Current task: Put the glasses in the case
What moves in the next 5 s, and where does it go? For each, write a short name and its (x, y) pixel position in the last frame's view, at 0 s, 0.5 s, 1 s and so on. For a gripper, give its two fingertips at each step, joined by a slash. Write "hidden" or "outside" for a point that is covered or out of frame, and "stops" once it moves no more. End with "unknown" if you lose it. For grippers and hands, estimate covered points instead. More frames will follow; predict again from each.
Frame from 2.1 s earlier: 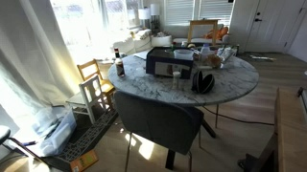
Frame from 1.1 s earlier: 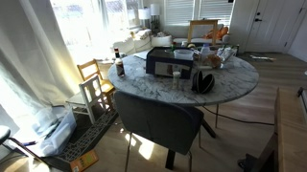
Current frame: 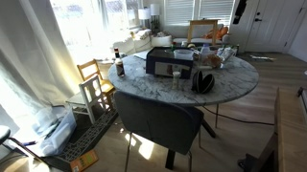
gripper: (236, 24)/(235, 25) (235, 28)/(234, 29) (234, 28)/(233, 28) (235, 30)/(233, 30) (241, 37)/(240, 38) (240, 44)/(240, 45) (233, 50)/(232, 52) (229, 53)/(227, 56) (226, 55)/(225, 58) (225, 57)/(224, 59) (223, 58)/(223, 58)

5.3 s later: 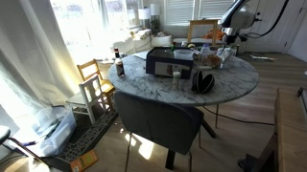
clear-framed glasses: hidden hidden (221, 38) (216, 26) (210, 24) (211, 28) (217, 34) (222, 36) (222, 46) (220, 57) (216, 66)
gripper: (223, 58)/(223, 58) (225, 52)/(225, 52) (228, 36)/(228, 37) (220, 24)/(220, 25) (214, 24)/(215, 24) (212, 29)/(213, 29) (222, 36)/(225, 36) (222, 35)/(224, 36) (220, 42)/(223, 42) (221, 57)/(224, 57) (215, 64)/(217, 64)

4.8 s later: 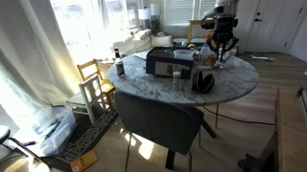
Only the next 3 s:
clear-framed glasses: (219, 64) (212, 70) (205, 76) (203, 81) stops
gripper: (218, 61)/(221, 61) (209, 67)/(212, 68) (204, 72)/(206, 73) (202, 76)/(206, 76) (196, 68)/(210, 70) (203, 52)/(223, 54) (222, 39)/(241, 40)

